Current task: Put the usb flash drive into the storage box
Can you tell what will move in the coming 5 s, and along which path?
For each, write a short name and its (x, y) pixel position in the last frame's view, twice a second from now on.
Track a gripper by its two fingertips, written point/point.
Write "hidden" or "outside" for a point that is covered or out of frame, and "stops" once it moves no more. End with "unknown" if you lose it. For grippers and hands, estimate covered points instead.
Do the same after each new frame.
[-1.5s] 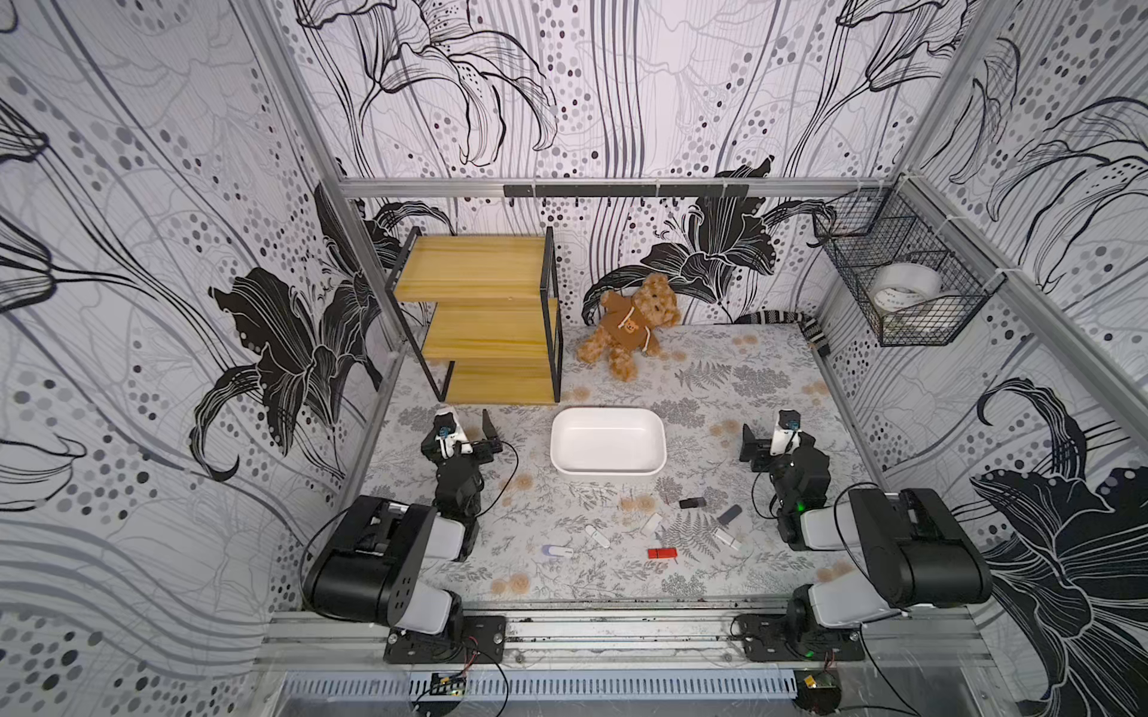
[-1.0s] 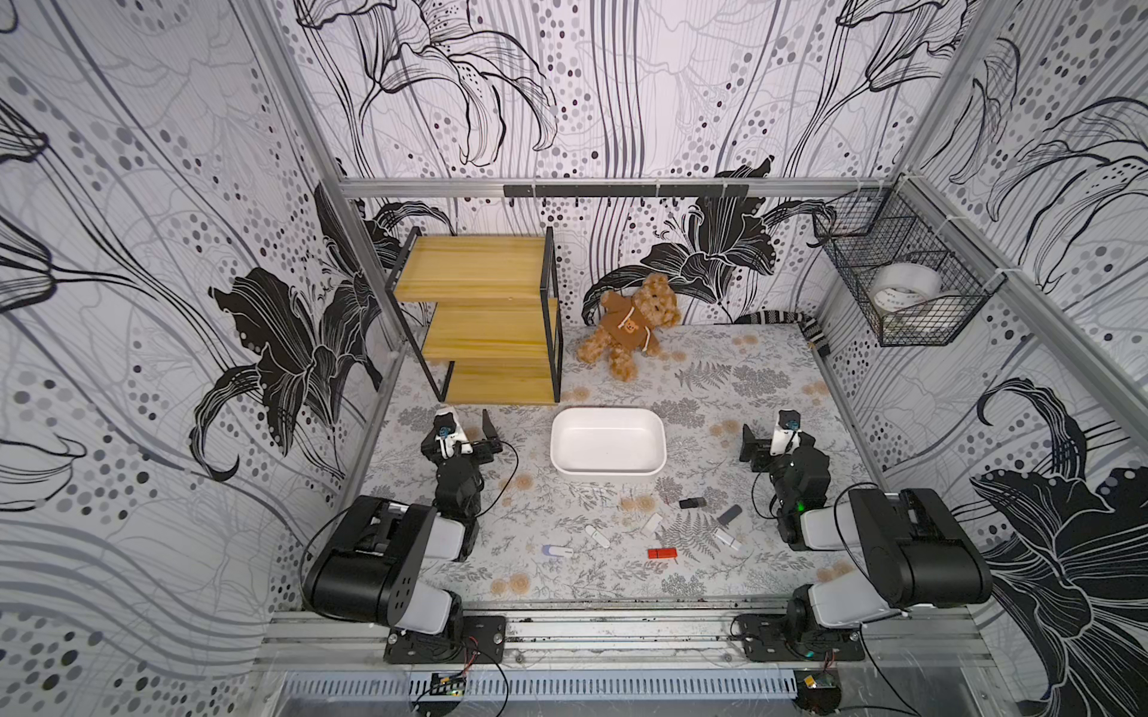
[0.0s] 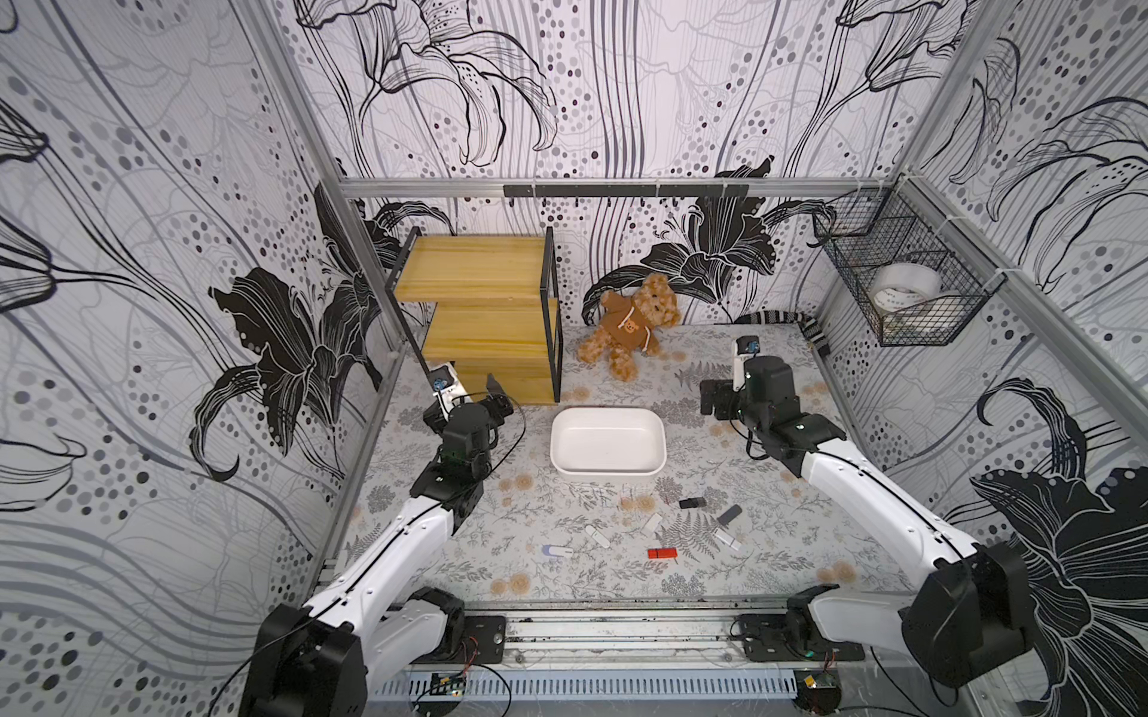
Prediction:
dark gray flash drive: (728, 514) (728, 514) (728, 514) (728, 514) (728, 514) (728, 514) (728, 514) (728, 514) (728, 514) (696, 494) (664, 474)
robot's left gripper: (449, 395)/(494, 378) (495, 430)/(540, 422) (519, 465)/(565, 462) (531, 476)/(577, 478) (533, 476)/(579, 479) (535, 478)/(581, 481) (535, 479)/(581, 483) (532, 483)/(578, 487) (532, 486)/(578, 490) (527, 497)/(574, 499) (525, 519)/(571, 513)
robot's right gripper: (706, 381)/(752, 379) (703, 461)/(747, 467) (706, 493)/(749, 507) (707, 498)/(743, 512) (719, 502)/(747, 516) (720, 502)/(745, 514) (717, 507)/(739, 516) (721, 507)/(733, 512) (720, 507)/(728, 510) (695, 427)/(704, 430) (635, 435)/(642, 435)

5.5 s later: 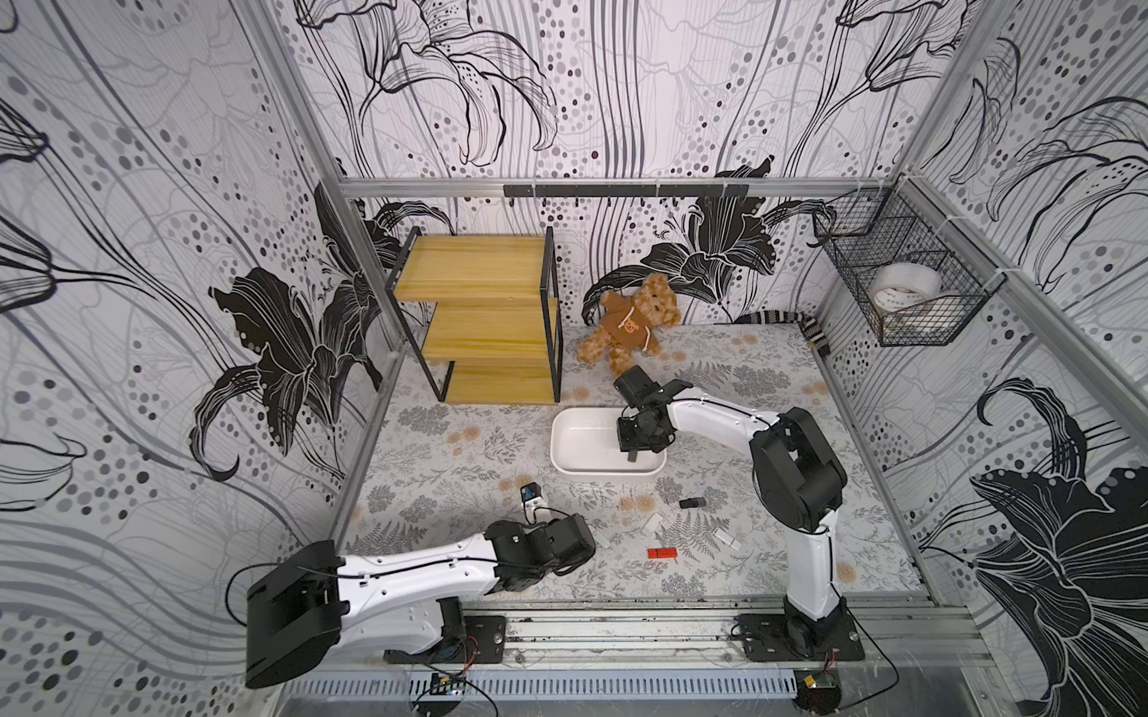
robot's left gripper: (543, 554)/(586, 540) (545, 566)/(585, 543) (541, 554)/(579, 529) (541, 560)/(580, 537) (556, 554)/(596, 533) (554, 556)/(586, 546) (558, 554)/(582, 550) (562, 550)/(574, 549) (564, 551)/(572, 550) (568, 517)/(576, 516) (557, 498)/(565, 497)
robot's right gripper: (621, 442)/(639, 441) (617, 437)/(641, 435) (624, 435)/(647, 433) (627, 435)/(651, 434) (628, 438)/(653, 436) (632, 440)/(656, 438) (635, 443)/(659, 441) (653, 442)/(680, 442) (675, 471)/(708, 475) (692, 506)/(727, 515) (700, 520)/(741, 535)

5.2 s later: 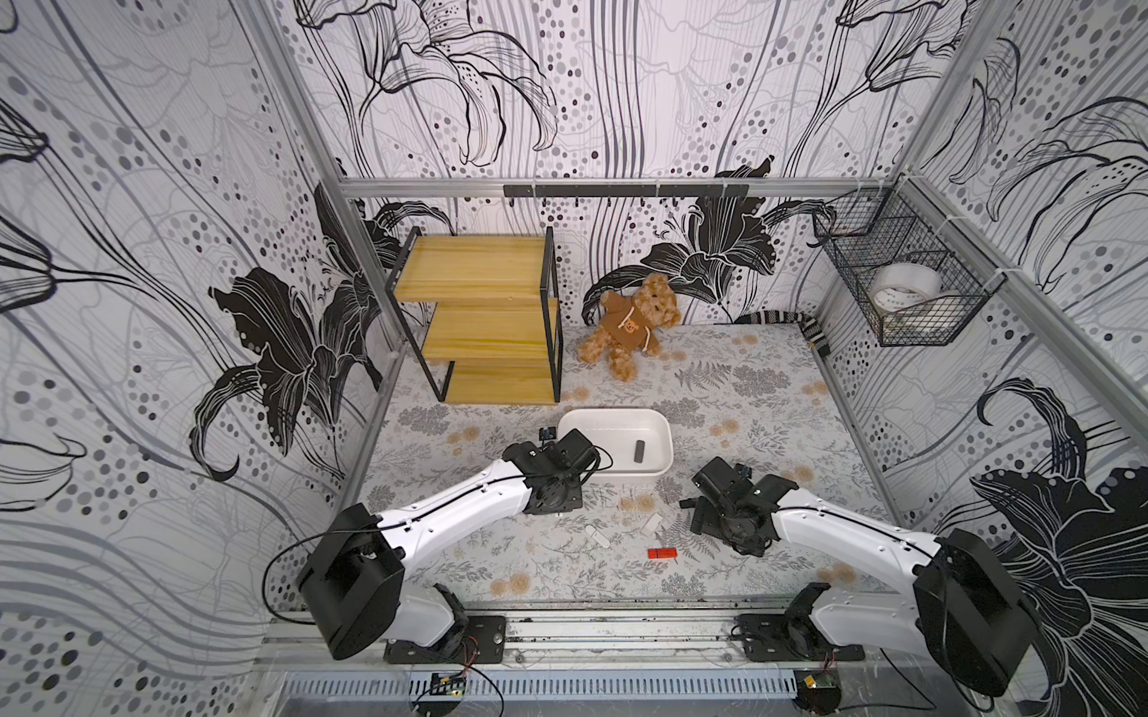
robot's left gripper: (556, 500)/(564, 500) (555, 503)/(563, 503) (582, 455)/(589, 455) (605, 443)/(612, 443) (614, 450)/(621, 450) (622, 450)/(629, 450) (627, 440)/(643, 441) (590, 390)/(616, 387) (519, 441)/(555, 435) (533, 486)/(567, 479) (545, 500)/(578, 492)
robot's right gripper: (698, 524)/(739, 539) (698, 531)/(730, 542) (707, 535)/(730, 542) (713, 535)/(721, 538) (715, 531)/(723, 533) (718, 518)/(726, 520) (718, 504)/(727, 506) (702, 476)/(711, 477) (642, 427)/(650, 427) (623, 436)/(630, 436) (624, 435)/(631, 434)

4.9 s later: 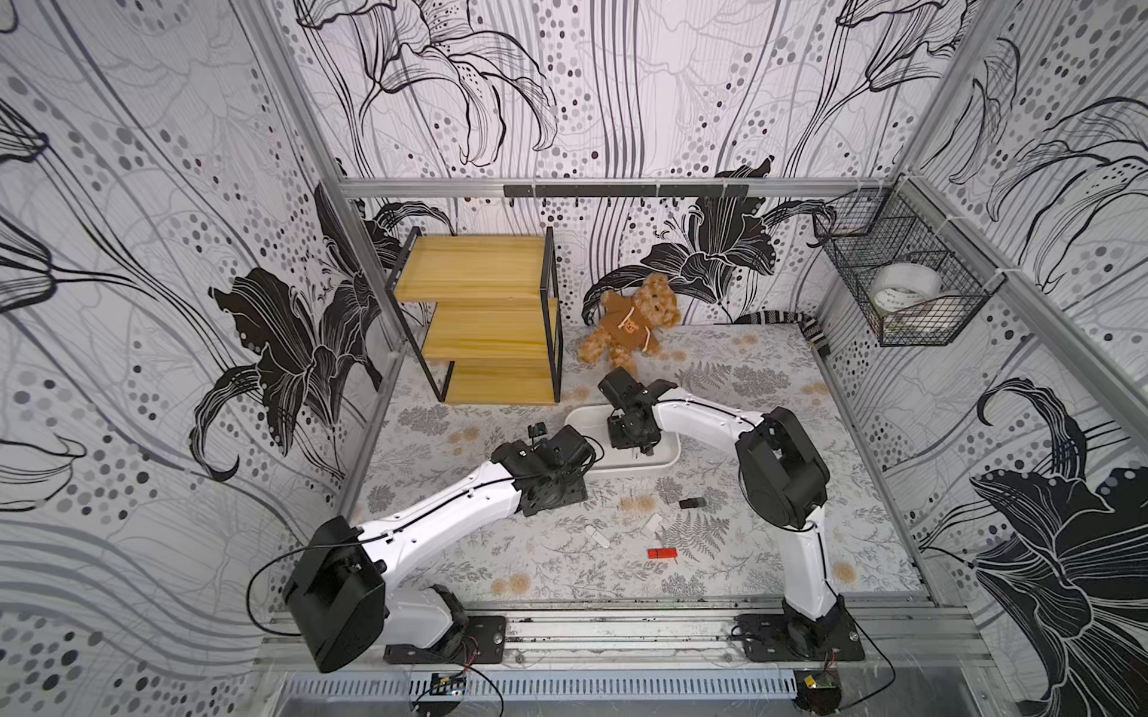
robot's left gripper: (544, 498)/(577, 490) (550, 502)/(583, 493) (552, 503)/(585, 495) (569, 516)/(603, 509) (579, 540)/(610, 534) (596, 540)/(612, 538) (594, 543)/(601, 543) (593, 510)/(600, 510) (577, 509)/(584, 508) stops
robot's right gripper: (622, 436)/(629, 435) (626, 432)/(633, 431) (623, 440)/(630, 439) (616, 442)/(639, 438) (628, 407)/(654, 405) (654, 416)/(681, 414) (689, 443)/(719, 448) (680, 483)/(710, 492) (671, 490)/(700, 500) stops

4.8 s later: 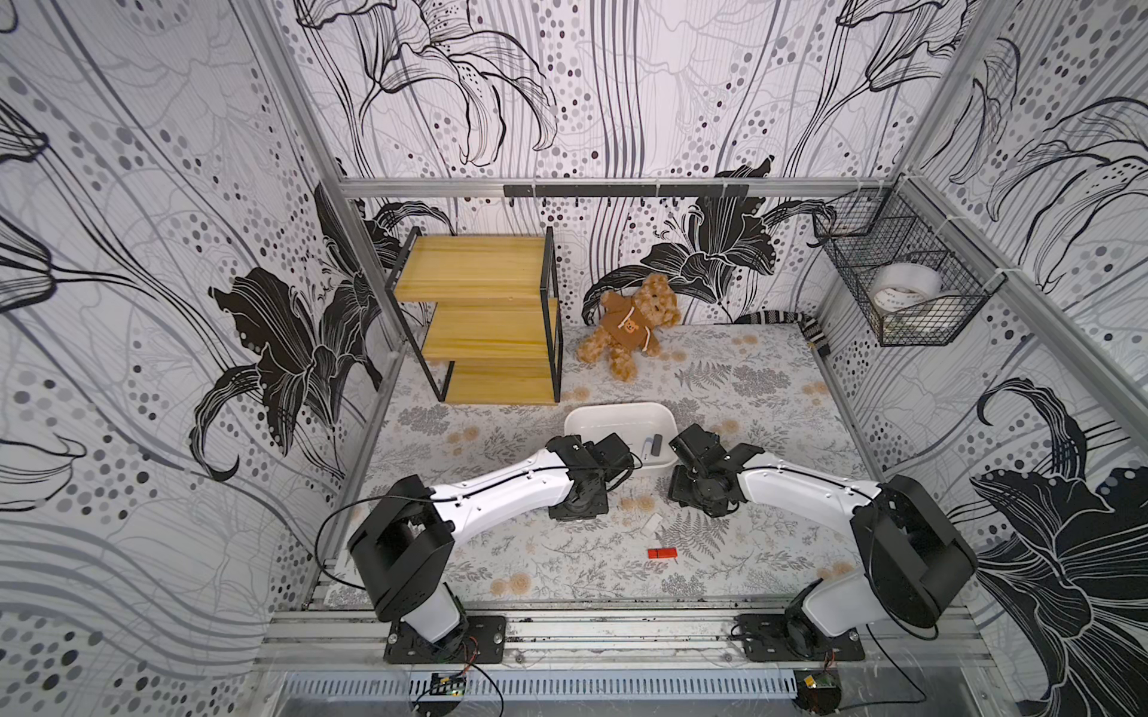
robot's left gripper: (576, 512)/(583, 511) (577, 514)/(584, 514) (575, 516)/(582, 516) (575, 516)/(582, 516) (575, 516)/(582, 516) (582, 502)/(589, 502) (593, 462)/(600, 462) (619, 449)/(626, 450) (613, 443)/(619, 443) (614, 441)/(620, 442) (619, 437)/(630, 438)
robot's right gripper: (673, 490)/(701, 500) (672, 493)/(701, 502) (672, 492)/(700, 500) (674, 506)/(699, 511) (678, 512)/(700, 516) (682, 512)/(699, 514) (687, 512)/(696, 513) (689, 510)/(697, 511) (687, 505)/(695, 507) (687, 504)/(696, 505) (695, 501)/(704, 502)

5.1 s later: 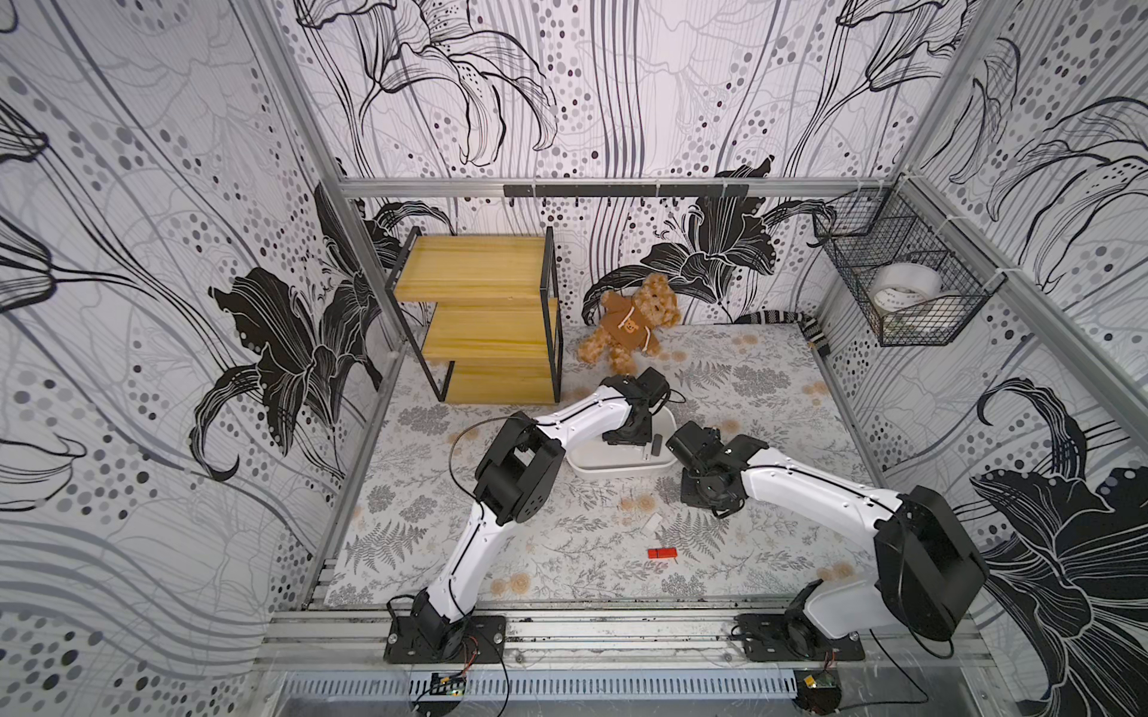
robot's left gripper: (617, 436)/(632, 436) (600, 387)/(622, 385) (523, 421)/(554, 414) (511, 439)/(548, 428) (504, 455)/(542, 444) (502, 457)/(544, 444) (577, 485)/(620, 488) (624, 518)/(663, 532) (636, 511)/(669, 527) (632, 511)/(660, 524) (634, 518)/(656, 528)
robot's right gripper: (696, 496)/(705, 497) (688, 453)/(697, 454) (630, 424)/(639, 423) (605, 427)/(613, 426) (604, 438)/(612, 437) (603, 432)/(623, 429) (666, 409)/(695, 412) (692, 433)/(721, 438) (696, 439)/(725, 445) stops

